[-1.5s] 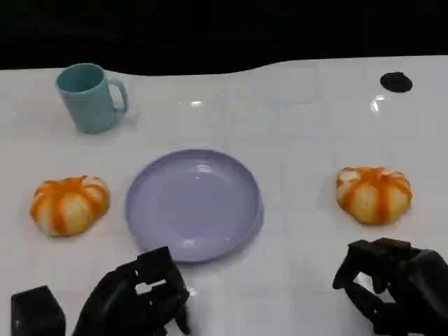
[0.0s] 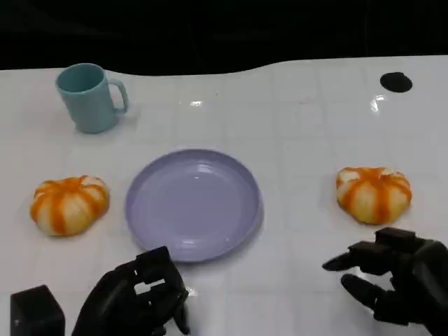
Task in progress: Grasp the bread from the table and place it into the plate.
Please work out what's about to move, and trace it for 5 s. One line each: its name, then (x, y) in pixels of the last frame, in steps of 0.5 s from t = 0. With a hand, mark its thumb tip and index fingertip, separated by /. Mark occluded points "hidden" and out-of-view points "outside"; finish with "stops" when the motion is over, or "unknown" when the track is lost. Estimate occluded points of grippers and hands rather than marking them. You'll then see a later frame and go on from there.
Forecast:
orange striped bread roll: (374, 195) (374, 195) (374, 195) (374, 195) (374, 195) (374, 195) (373, 196) (372, 198) (367, 185) (326, 167) (273, 172)
right robot hand: (342, 279)/(323, 267) (358, 260)/(337, 220) (374, 242)/(350, 174) (370, 240)/(346, 172) (366, 237)/(342, 170) (366, 234)/(342, 169) (367, 229)/(346, 173) (365, 224)/(345, 183) (357, 216)/(342, 183) (316, 201)/(305, 169) (265, 206)/(252, 175)

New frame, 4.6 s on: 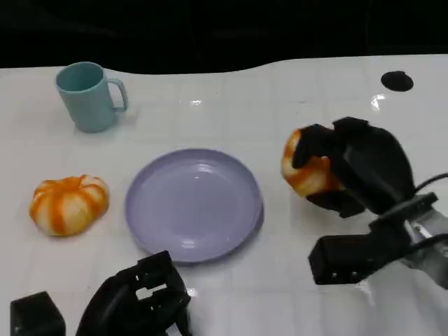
orange striped bread roll: (316, 163) (262, 174) (215, 184) (199, 193) (184, 214) stops
right robot hand: (307, 197)/(295, 166) (254, 208)/(241, 177) (212, 217)/(192, 185) (208, 222)/(176, 178) (217, 225)/(187, 177) (245, 232)/(217, 184) (285, 244)/(261, 214) (335, 262)/(318, 266) (347, 284)/(331, 288) (349, 280)/(334, 284) (350, 278)/(335, 281)

